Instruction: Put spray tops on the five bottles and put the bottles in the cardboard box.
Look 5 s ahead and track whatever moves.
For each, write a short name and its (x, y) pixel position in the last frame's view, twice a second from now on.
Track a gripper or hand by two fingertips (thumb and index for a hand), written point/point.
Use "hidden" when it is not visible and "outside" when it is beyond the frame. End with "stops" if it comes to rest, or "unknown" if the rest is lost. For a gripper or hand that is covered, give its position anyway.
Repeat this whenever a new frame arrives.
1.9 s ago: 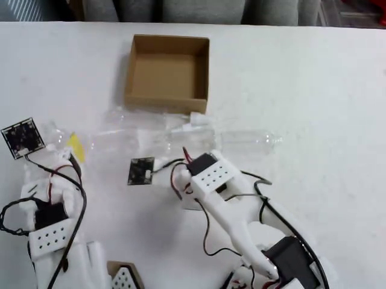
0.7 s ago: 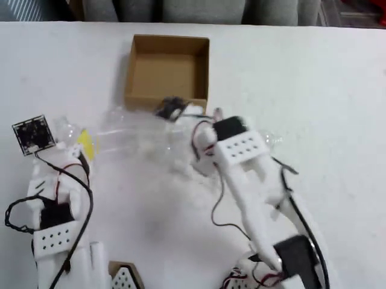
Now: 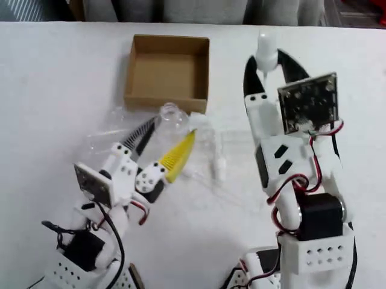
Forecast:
clear plastic bottle: (171, 133) (181, 141) (188, 147) (183, 144) (183, 144) (183, 144) (183, 145) (182, 146) (180, 144) (169, 139) (158, 125)
white spray top: (267, 55) (235, 47) (211, 44) (206, 63) (186, 78) (185, 92) (186, 114) (185, 114) (183, 112) (170, 105) (156, 89)
left gripper: (156, 116)/(196, 129) (170, 124)/(204, 140) (180, 130)/(209, 147) (174, 128)/(203, 144) (173, 128)/(203, 145) (173, 128)/(203, 145) (173, 128)/(202, 148) (173, 128)/(202, 146) (171, 127)/(201, 141) (159, 122)/(191, 133) (146, 109)/(181, 116)
right gripper: (252, 55)/(277, 49) (219, 49)/(246, 44) (193, 47)/(221, 43) (189, 65)/(217, 60) (170, 82)/(196, 76) (170, 95)/(194, 90) (176, 102)/(205, 92) (191, 87)/(204, 84) (199, 77)/(207, 77) (227, 96)/(233, 96) (249, 117)/(255, 117)

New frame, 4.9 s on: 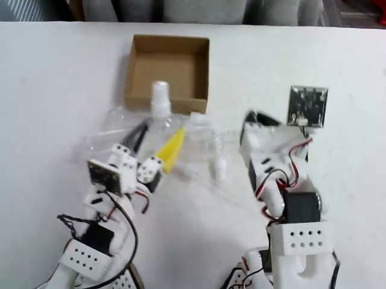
clear plastic bottle: (161, 135) (148, 86) (148, 54) (150, 42) (147, 42) (144, 44) (141, 43) (142, 44) (142, 43) (138, 39) (132, 32)
white spray top: (160, 100) (138, 45) (139, 14) (144, 7) (141, 9) (138, 11) (133, 11) (135, 12) (135, 11) (131, 7) (128, 5)
left gripper: (150, 119)/(184, 126) (131, 70)/(168, 73) (132, 38)/(165, 38) (136, 27)/(164, 27) (135, 27)/(161, 27) (133, 29)/(158, 29) (128, 28)/(153, 28) (130, 30)/(155, 30) (130, 29)/(155, 30) (125, 24)/(150, 23) (118, 17)/(146, 14)
right gripper: (249, 111)/(255, 111) (251, 139)/(256, 140) (254, 153)/(259, 155) stops
human hand: outside outside outside (77, 285)/(78, 276) (75, 282)/(76, 275) (71, 279)/(72, 275) (68, 279)/(67, 275) (64, 279)/(64, 272) (57, 278)/(57, 267) (41, 276)/(43, 263) (22, 281)/(23, 272)

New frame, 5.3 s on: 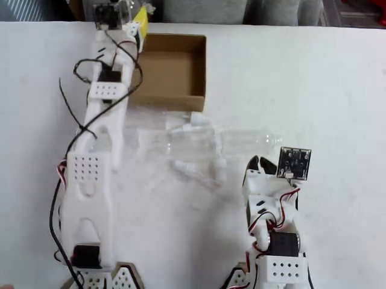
clear plastic bottle: (128, 28) (127, 39) (125, 45) (127, 45) (120, 56) (86, 80) (104, 97) (123, 113) (142, 130) (139, 132) (139, 117)
white spray top: hidden hidden hidden hidden hidden (77, 11) (92, 38) (108, 64) (124, 91) (114, 118) (117, 110)
left gripper: (115, 10)/(144, 6) (113, 21)/(144, 20) (109, 26)/(140, 26) (109, 25)/(145, 24) (99, 34)/(145, 36) (60, 56)/(112, 63) (79, 75)/(128, 81) (98, 93)/(144, 100) (118, 112)/(159, 118) (112, 129)/(156, 128) (115, 119)/(158, 113)
right gripper: (256, 155)/(261, 157) (239, 144)/(245, 144) (196, 136)/(201, 134) (176, 135)/(180, 131) (160, 140)/(164, 135) (148, 144)/(152, 140) (147, 151)/(151, 146) (145, 158)/(149, 152) (144, 164)/(148, 158) (145, 162)/(149, 157) (150, 160)/(155, 155)

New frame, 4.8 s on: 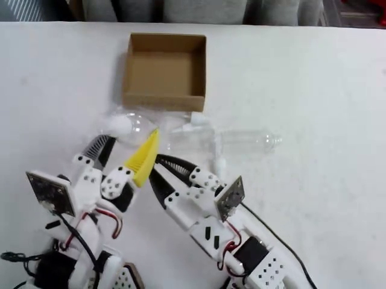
clear plastic bottle: (139, 131) (139, 95) (141, 62) (145, 44) stops
white spray top: (115, 125) (120, 87) (129, 47) (139, 20) (140, 17) (140, 16) (141, 16) (143, 17) stops
left gripper: (115, 136)/(159, 128) (116, 94)/(157, 90) (122, 53)/(158, 54) (132, 30)/(160, 32) (132, 31)/(157, 31) (131, 32)/(155, 32) (131, 32)/(156, 33) (128, 32)/(160, 33) (126, 32)/(161, 34) (117, 40)/(153, 42) (107, 50)/(143, 53)
right gripper: (147, 160)/(151, 155) (156, 160)/(161, 156) (179, 157)/(184, 155) (207, 152)/(211, 151) stops

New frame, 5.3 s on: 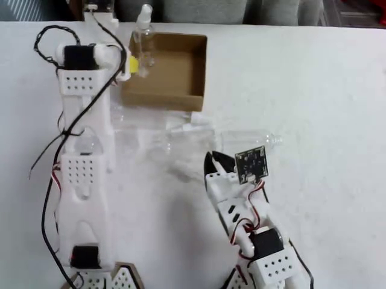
white spray top: (145, 16) (145, 16) (145, 16) (145, 16) (145, 16) (145, 16) (144, 16) (141, 14) (139, 12) stops
cardboard box: (166, 71) (166, 71) (166, 71) (166, 71) (166, 71) (166, 71) (165, 70) (163, 68) (161, 65) stops
left gripper: (101, 57)/(137, 60) (83, 73)/(108, 76) (74, 107)/(95, 109) (71, 142)/(91, 143) (69, 177)/(87, 177) (68, 195)/(86, 194) (69, 199)/(86, 197) stops
right gripper: (208, 152)/(212, 151) (213, 150)/(217, 149) (218, 148)/(223, 148) (215, 134)/(220, 134) (211, 121)/(218, 120) (203, 113)/(212, 111) (196, 110)/(208, 107) (194, 108)/(206, 105) (192, 106)/(205, 103) (192, 103)/(205, 100) (192, 108)/(204, 105)

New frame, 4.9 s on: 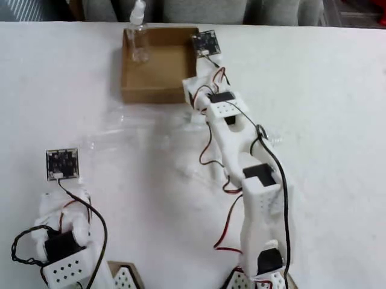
clear plastic bottle: (138, 40) (138, 40) (140, 39) (153, 39) (152, 39) (151, 40) (151, 40) (151, 40) (152, 49) (153, 71) (156, 81)
white spray top: (138, 12) (138, 12) (140, 12) (156, 12) (153, 11) (152, 12) (152, 12) (152, 12) (151, 37) (147, 98) (148, 116)
cardboard box: (160, 65) (160, 65) (162, 65) (169, 66) (169, 66) (169, 66) (169, 66) (169, 66) (170, 66) (172, 65) (169, 69)
right gripper: (192, 108)/(204, 105) (192, 108)/(204, 105) (192, 107)/(205, 104) (193, 105)/(205, 102) (192, 105)/(202, 100) (185, 109)/(193, 100) (177, 112)/(184, 101) (170, 115)/(174, 101) (166, 116)/(169, 102) (165, 115)/(169, 101) (165, 115)/(167, 105)

